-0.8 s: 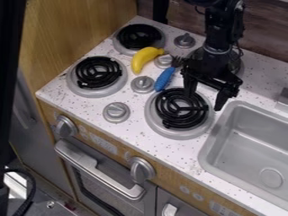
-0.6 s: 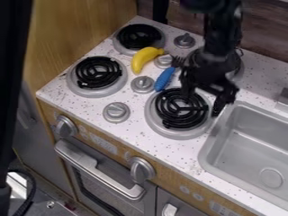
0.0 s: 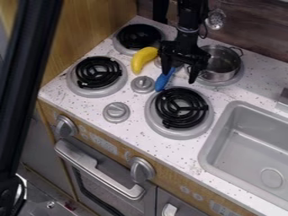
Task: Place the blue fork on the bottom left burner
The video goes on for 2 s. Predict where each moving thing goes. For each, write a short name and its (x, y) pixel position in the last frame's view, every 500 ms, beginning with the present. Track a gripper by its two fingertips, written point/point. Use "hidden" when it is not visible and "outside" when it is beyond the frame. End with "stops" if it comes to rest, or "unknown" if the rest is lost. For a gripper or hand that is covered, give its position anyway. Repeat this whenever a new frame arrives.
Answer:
blue-handled fork: (168, 74) (166, 73) (158, 68) (150, 63) (117, 63)
black robot gripper: (165, 74)/(191, 83) (150, 71)/(173, 78) (146, 69)/(165, 75) (142, 66)/(156, 71) (110, 69)/(125, 74)

